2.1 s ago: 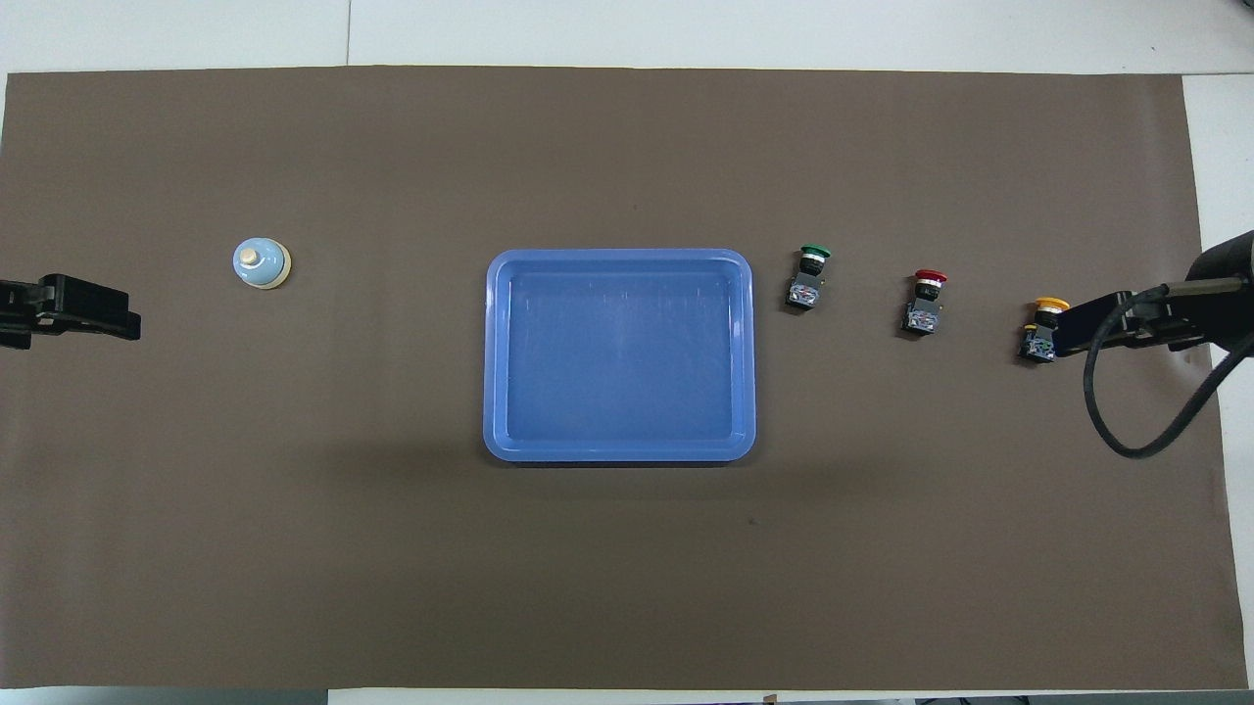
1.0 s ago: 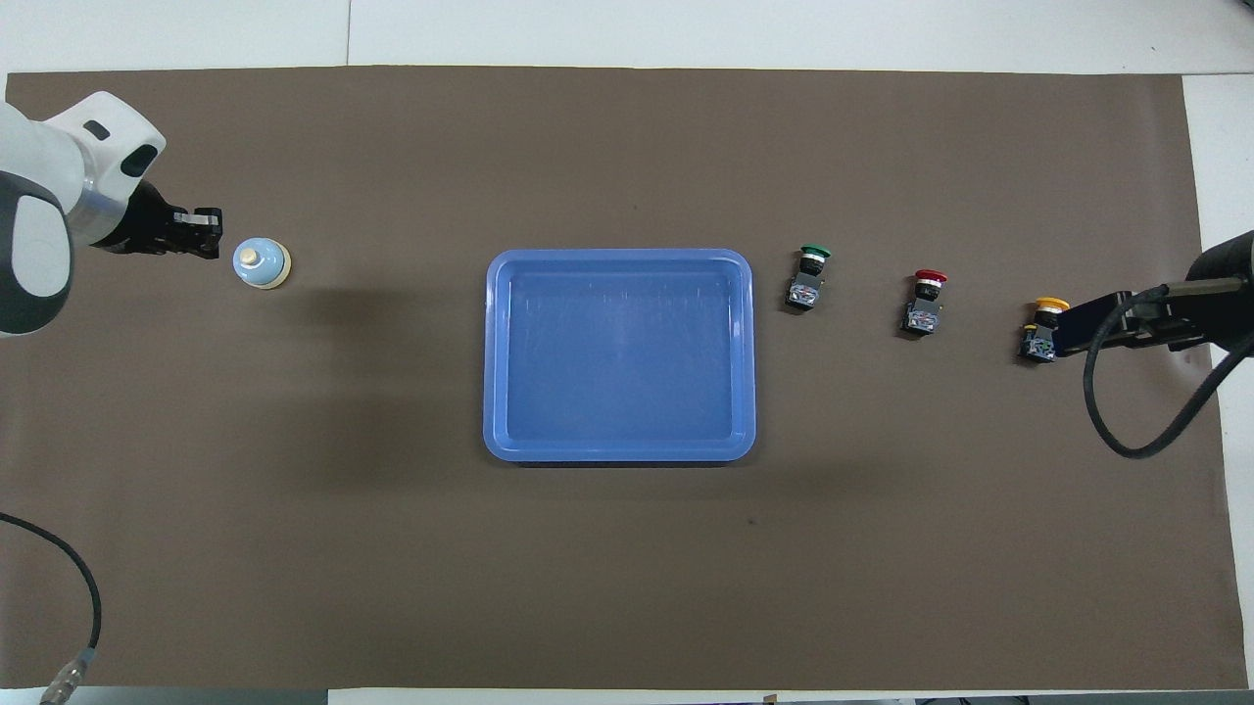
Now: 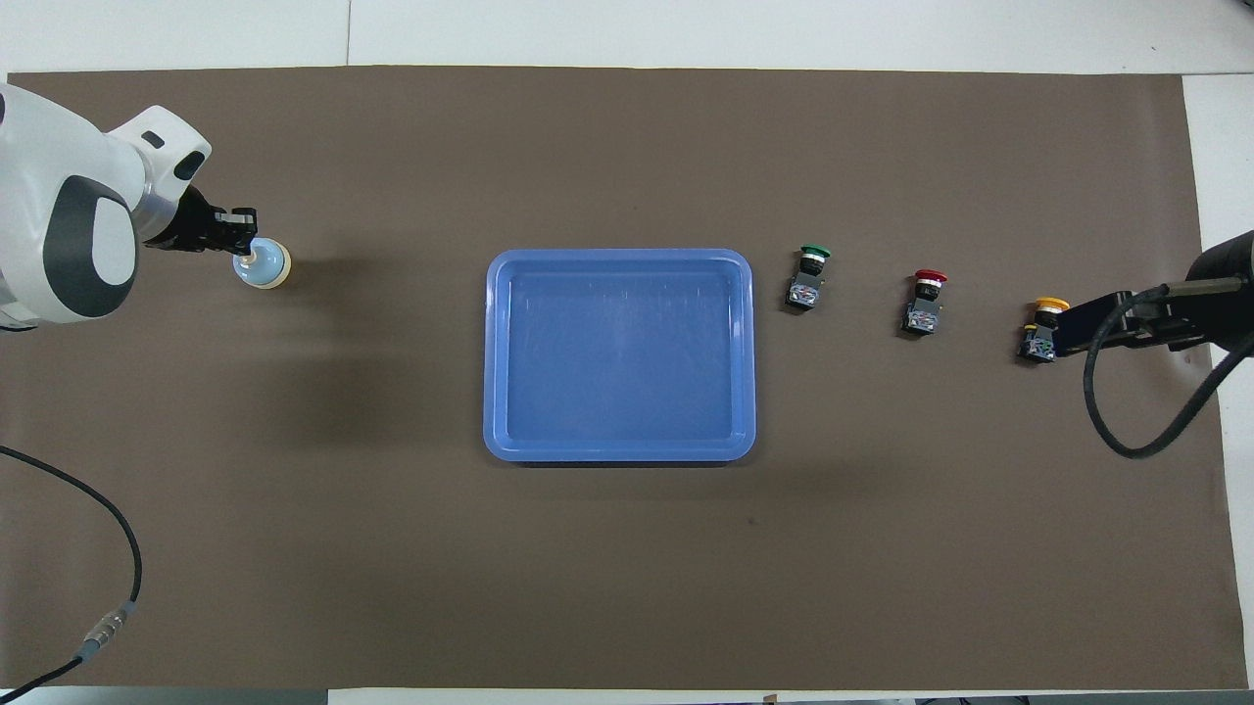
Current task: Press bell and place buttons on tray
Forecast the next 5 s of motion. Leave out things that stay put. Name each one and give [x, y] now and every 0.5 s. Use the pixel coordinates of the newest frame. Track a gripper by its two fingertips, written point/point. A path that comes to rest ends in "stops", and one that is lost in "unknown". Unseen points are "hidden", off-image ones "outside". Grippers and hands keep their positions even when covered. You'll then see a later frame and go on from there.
robot's left gripper: [238, 244]/[238, 244] [245, 253]/[244, 253] [232, 260]/[231, 260] [116, 295]/[115, 295] [97, 342]/[38, 351] [124, 332]/[21, 347] [128, 335]/[26, 345] [126, 334]/[23, 340] [117, 331]/[13, 338] stops
robot's right gripper: [1169, 337]/[1062, 343] [1169, 337]/[1062, 343] [1169, 337]/[1062, 343] [1169, 337]/[1062, 343] [1166, 337]/[1059, 344] [1118, 333]/[1013, 339] [930, 302]/[845, 295] [843, 277]/[773, 265] [835, 281]/[771, 263] [817, 283]/[788, 275] [796, 278]/[764, 270]

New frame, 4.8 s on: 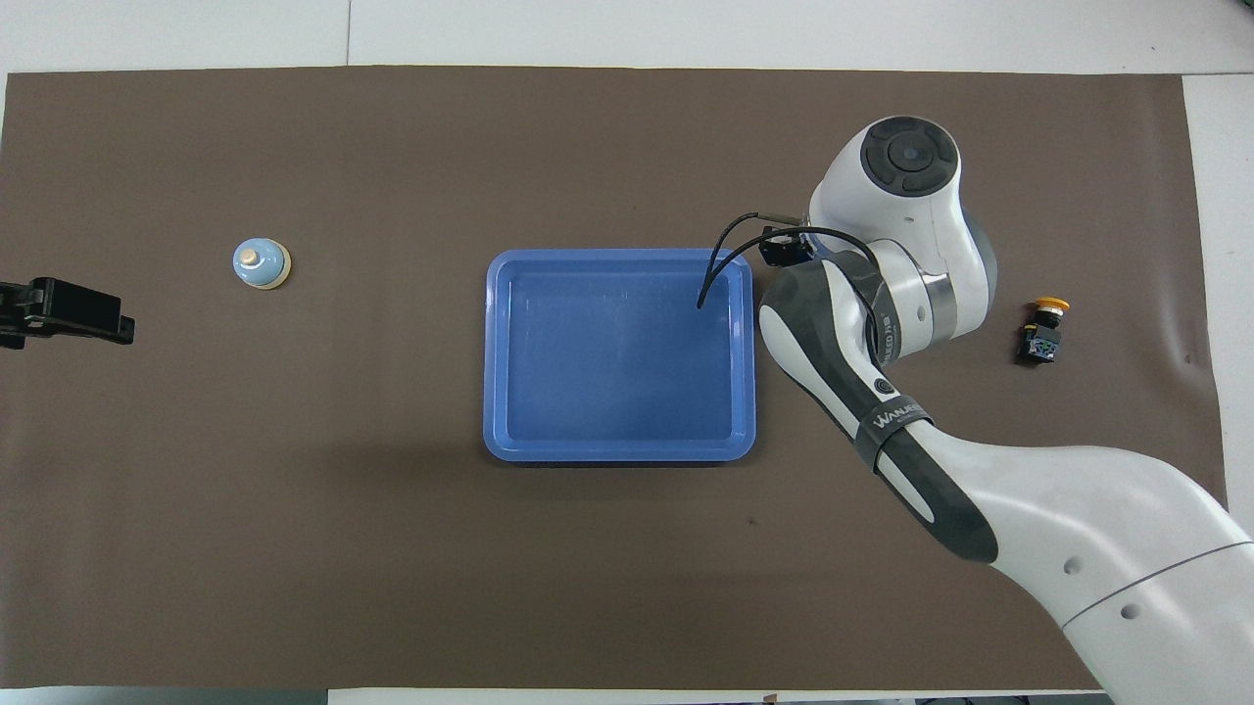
robot's right gripper: [818, 277]/[788, 269] [725, 322]/[692, 316] [712, 368]/[682, 363] [749, 363]/[681, 342] [913, 303]/[840, 273] [960, 309]/[893, 282] [955, 320]/[902, 301] [940, 316]/[912, 306] [829, 300]/[795, 293] [638, 376]/[607, 370] [640, 386]/[610, 379]

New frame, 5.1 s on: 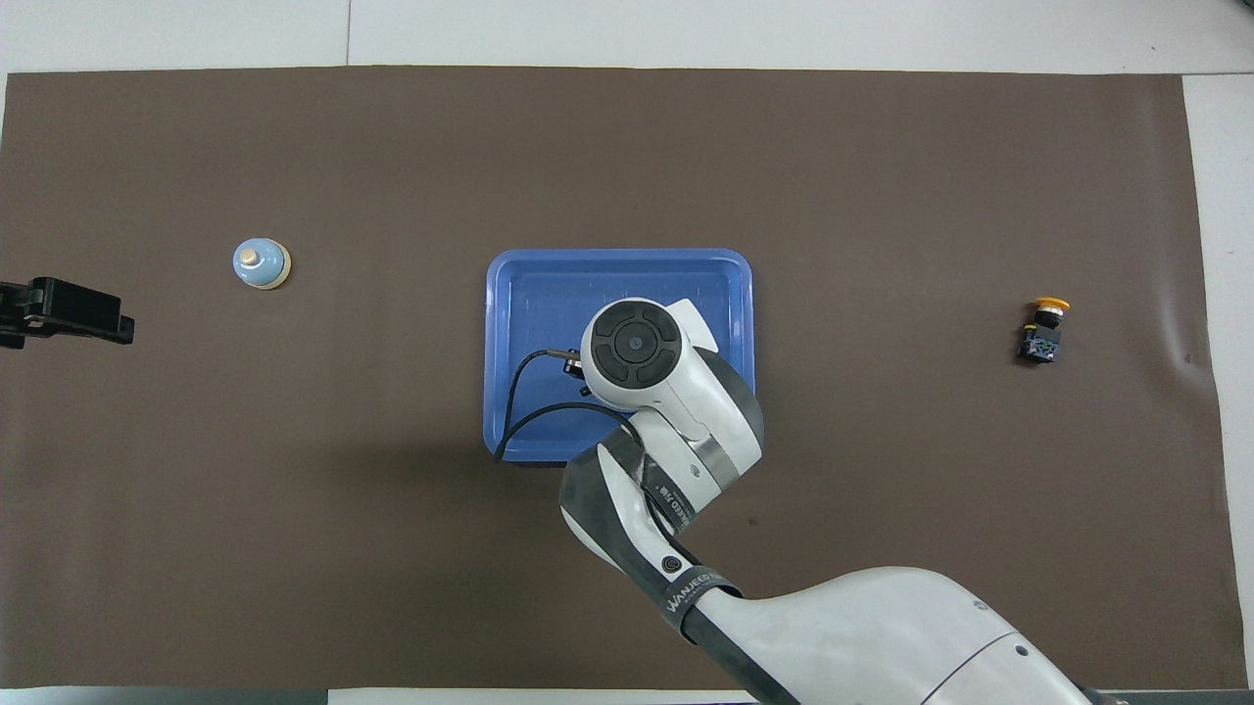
robot's right gripper: [645, 388]/[605, 377] [765, 333]/[693, 300] [1031, 282]/[951, 258] [1095, 313]/[1024, 292] [1070, 338]/[1003, 319] [1063, 344]/[1015, 331] [1037, 329]/[1007, 323] [919, 300]/[884, 295] [686, 383]/[650, 378] [569, 404]/[538, 399] [580, 403]/[551, 399]

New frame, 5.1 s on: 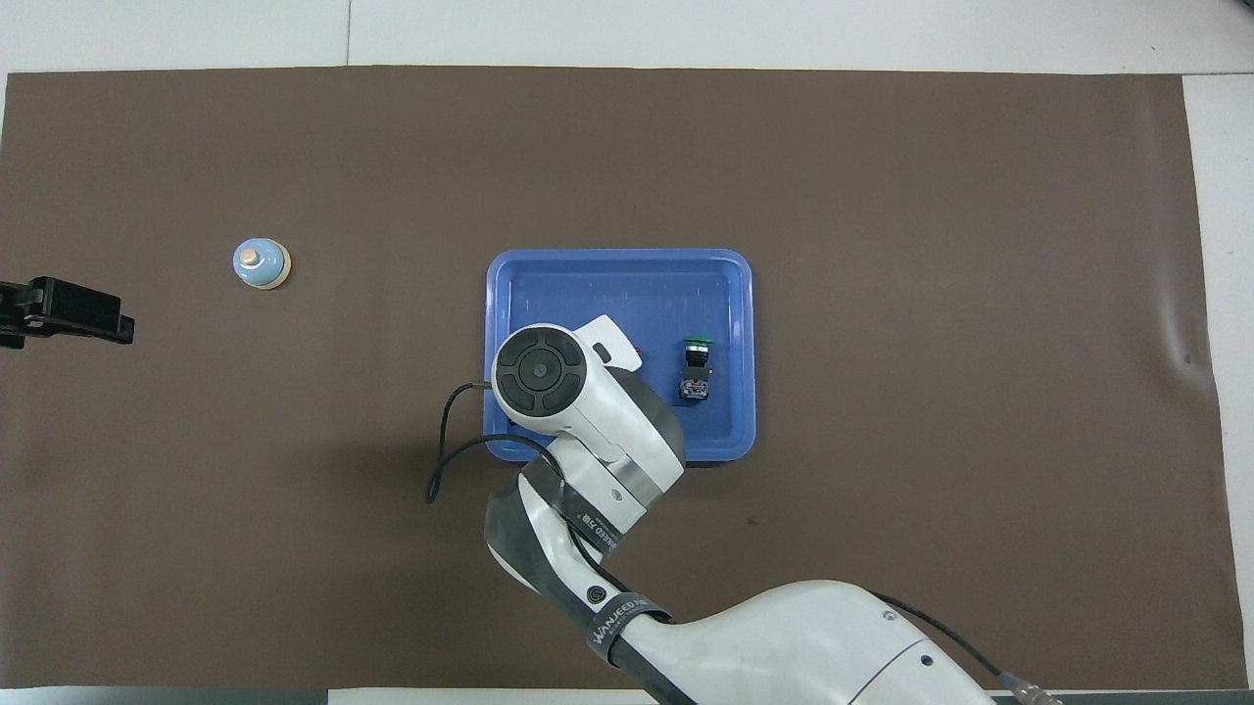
robot's left gripper: [116, 330]/[13, 337] [116, 330]/[13, 337] [116, 330]/[13, 337] [119, 300]/[68, 304] [181, 249]/[181, 249] [224, 245]/[223, 245] [229, 247]/[229, 247] [243, 250]/[243, 250] [226, 249]/[225, 249] [114, 273]/[83, 276] [106, 318]/[1, 332]
robot's right gripper: [581, 405]/[552, 402] [586, 409]/[549, 403] [683, 333]/[612, 305] [905, 293]/[813, 280] [1115, 305]/[1011, 305] [1174, 331]/[1064, 331] [1177, 320]/[1067, 319] stops

